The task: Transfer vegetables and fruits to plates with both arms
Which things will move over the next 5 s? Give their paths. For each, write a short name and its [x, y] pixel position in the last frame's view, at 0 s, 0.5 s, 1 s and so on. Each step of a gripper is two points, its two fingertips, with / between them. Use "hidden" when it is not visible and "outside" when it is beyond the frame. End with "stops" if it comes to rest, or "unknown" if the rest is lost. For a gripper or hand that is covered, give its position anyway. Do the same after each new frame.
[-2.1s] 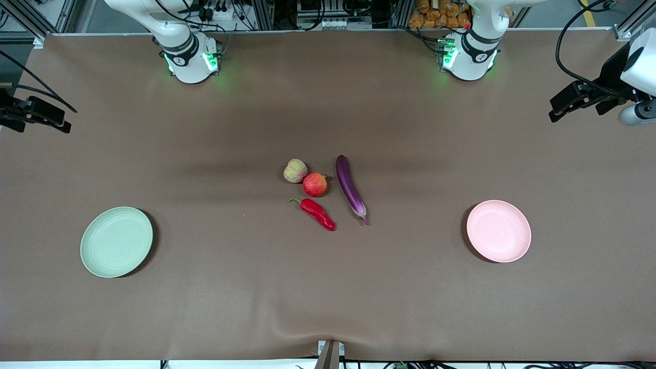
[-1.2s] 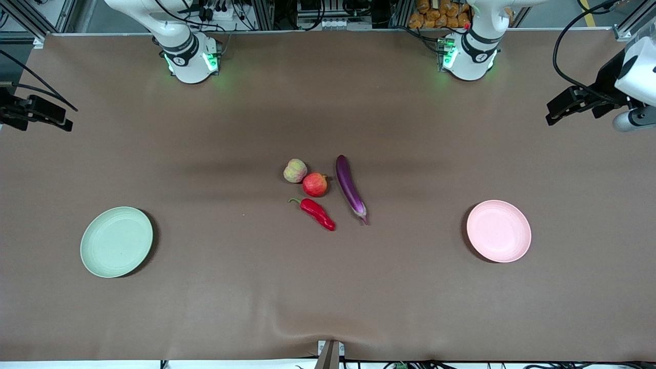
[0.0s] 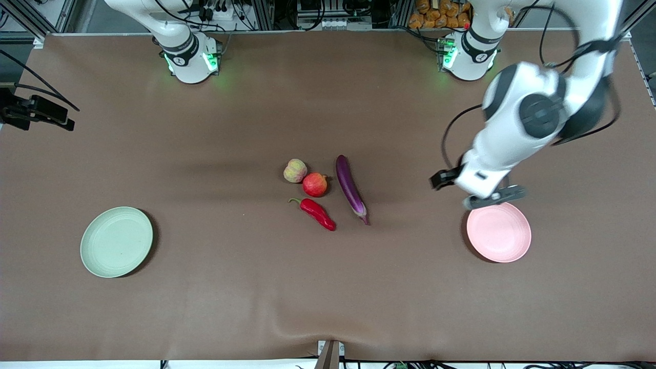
purple eggplant: [351, 189] [351, 189] [351, 189] [351, 189] [351, 189] [360, 196] [406, 207] [474, 210] [510, 209] stops
robot's left gripper: [440, 187]/[471, 179] [372, 200]/[399, 189] [341, 198]/[365, 187] [339, 201]/[361, 190] [339, 198]/[358, 189] [346, 200]/[355, 196] [404, 218]/[414, 214] [472, 221]/[482, 218] [511, 215]/[522, 213] [508, 218]/[518, 217] [501, 221]/[520, 219]
robot's right gripper: [31, 127]/[72, 127] [31, 126]/[72, 127] [33, 128]/[74, 128] [33, 128]/[74, 128] [34, 128]/[74, 128] [44, 133]/[84, 133] [65, 143]/[103, 142] [134, 148]/[169, 146] [186, 159]/[218, 158] [224, 171]/[252, 174] [259, 174]/[286, 178]

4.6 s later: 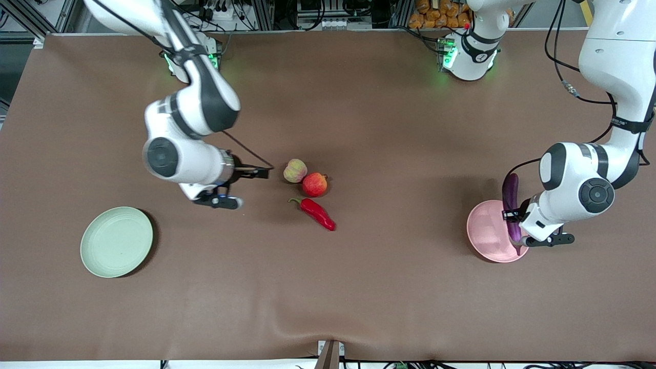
red chili pepper: [317, 213] [317, 213] [317, 213] [317, 213] [317, 213] [317, 213] [317, 213] [317, 213] [316, 214] [319, 223] [370, 239]
pale yellow-pink peach: [295, 171] [295, 171] [295, 171] [295, 171] [278, 173] [217, 180] [156, 188] [110, 200] [109, 217] [116, 224] hidden
robot's left gripper: [506, 219]/[516, 218] [497, 223]/[521, 220] [467, 230]/[492, 221] [405, 225]/[429, 212] [355, 226]/[378, 210] [330, 223]/[351, 208] [318, 218]/[335, 203] [312, 221]/[327, 208] [311, 221]/[323, 211] [313, 227]/[319, 222] [364, 255]/[370, 248]
robot's right gripper: [238, 171]/[266, 174] [263, 175]/[289, 179] [271, 171]/[297, 176] [280, 165]/[305, 170] [287, 166]/[305, 170] [251, 165]/[270, 169] [142, 178]/[160, 177] [98, 202]/[118, 201] [100, 220]/[119, 219] [100, 223]/[125, 220] [121, 207]/[149, 207]

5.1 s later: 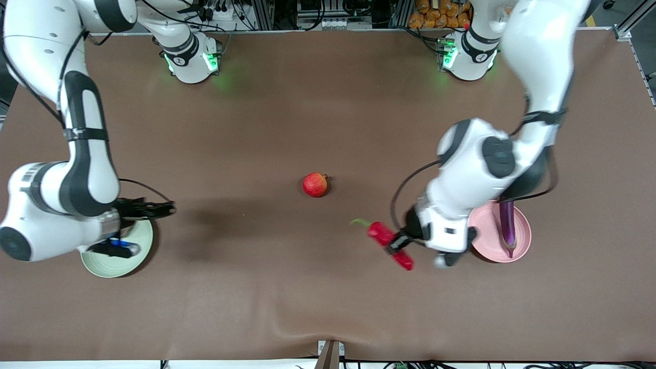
red chili pepper: [388, 243] [482, 225] [496, 224] [510, 222] [500, 224] [494, 229] stops
red pomegranate: [316, 184] [316, 184] [316, 184] [316, 184] [318, 184] [304, 185] [218, 193] [151, 213] [129, 232] [128, 245] [131, 245]
robot's left gripper: [386, 252]/[393, 245] [481, 231]/[491, 228] [532, 219]/[541, 218] [513, 226]/[521, 224] [498, 229]/[506, 227] [491, 233]/[507, 229] [521, 232]/[554, 229] [543, 211]/[583, 209] [558, 163]/[605, 160] [550, 133]/[597, 130] [543, 114]/[587, 109]
robot's right gripper: [143, 201]/[170, 204] [223, 189]/[248, 201] [284, 182]/[307, 198] [300, 174]/[321, 191] [307, 177]/[327, 193] [295, 181]/[314, 194] [214, 189]/[237, 199] [126, 211]/[151, 212] [115, 234]/[140, 233] [114, 243]/[140, 241] [112, 230]/[141, 227]

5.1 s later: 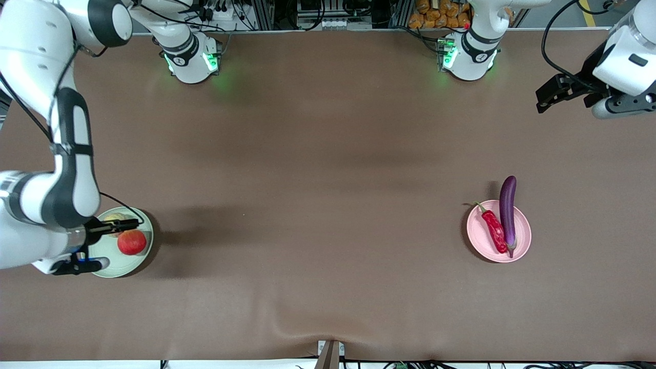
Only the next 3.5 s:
robot's left gripper: [540, 110]/[583, 104] [548, 99]/[591, 93] [545, 99]/[589, 93] [544, 100]/[588, 94] [547, 102]/[590, 96] [547, 101]/[590, 95] [563, 100]/[606, 93] [563, 100]/[607, 93]
robot's right gripper: [107, 226]/[136, 223] [82, 195]/[116, 191] [67, 159]/[103, 156] [27, 123]/[66, 122] outside/[42, 113] outside/[43, 116] [0, 118]/[45, 117] [6, 124]/[49, 123]

